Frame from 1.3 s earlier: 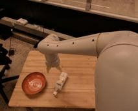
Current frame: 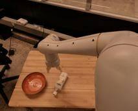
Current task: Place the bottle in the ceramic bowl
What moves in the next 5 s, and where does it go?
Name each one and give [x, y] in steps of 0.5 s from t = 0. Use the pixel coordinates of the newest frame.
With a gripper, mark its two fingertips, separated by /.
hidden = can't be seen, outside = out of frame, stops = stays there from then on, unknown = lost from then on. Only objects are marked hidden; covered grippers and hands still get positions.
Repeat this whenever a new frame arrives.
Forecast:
clear plastic bottle with white label: [60, 84] [60, 84] [60, 84] [60, 84] [60, 84] [60, 84] [60, 83] [60, 83] [59, 83] [54, 79] [43, 79]
robot's right gripper: [48, 73]/[62, 71] [48, 73]/[62, 72] [49, 73]/[63, 72] [53, 76]/[65, 76] [53, 79]/[66, 79] [53, 81]/[65, 81] [54, 82]/[66, 82] [55, 82]/[66, 82] [58, 82]/[63, 82] [57, 78]/[58, 78] [43, 78]/[44, 77]

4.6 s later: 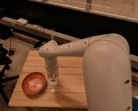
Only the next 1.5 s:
clear plastic bottle with white label: [53, 78] [40, 79] [37, 79] [36, 79]
robot's right gripper: [54, 77]/[55, 77] [41, 78]/[42, 78] [34, 80]/[40, 77] [29, 82]/[42, 76]

